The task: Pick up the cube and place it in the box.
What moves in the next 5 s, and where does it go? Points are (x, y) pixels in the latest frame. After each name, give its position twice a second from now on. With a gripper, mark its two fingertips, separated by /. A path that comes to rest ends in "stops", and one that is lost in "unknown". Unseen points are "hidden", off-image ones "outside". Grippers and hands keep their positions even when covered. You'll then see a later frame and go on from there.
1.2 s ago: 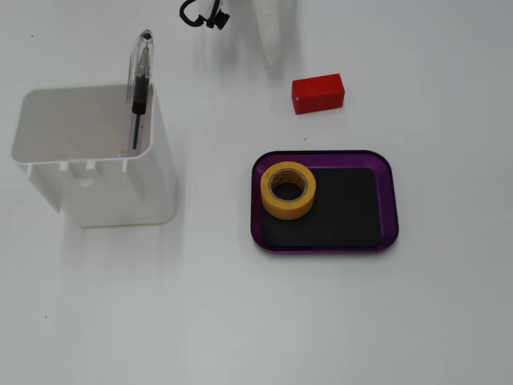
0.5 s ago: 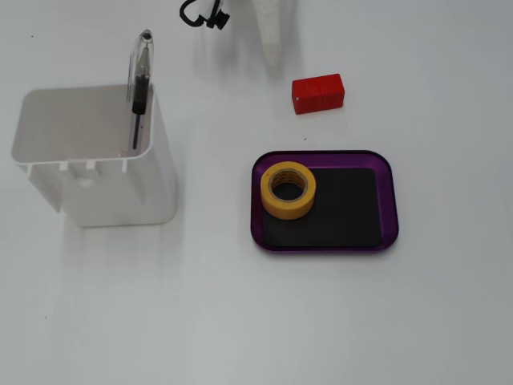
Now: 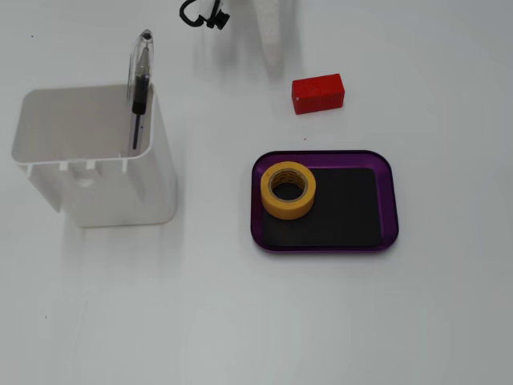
red block: (318, 94) (318, 94) (318, 94) (318, 94) (318, 94) (317, 91) (321, 92) (334, 129) (343, 186) (346, 205) (348, 224)
white robot gripper: (273, 66)/(271, 61) (285, 61)/(278, 51) (316, 62)/(301, 39) (330, 95)/(312, 61) (321, 113)/(310, 79) (322, 112)/(315, 82) (329, 112)/(321, 85) (342, 151)/(330, 121) (355, 201)/(343, 170) (367, 201)/(354, 173) (378, 201)/(365, 176)

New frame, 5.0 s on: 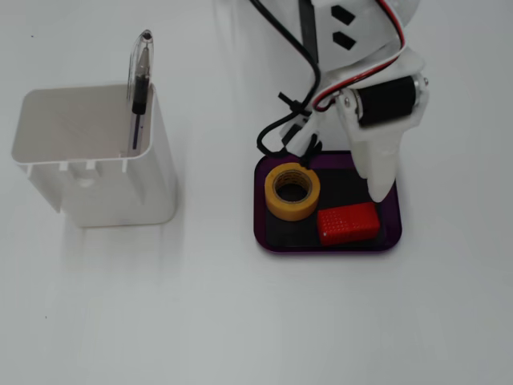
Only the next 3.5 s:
white robot gripper: (378, 201)/(365, 176) outside outside outside (269, 74)/(269, 67) (269, 66)/(268, 62) stops

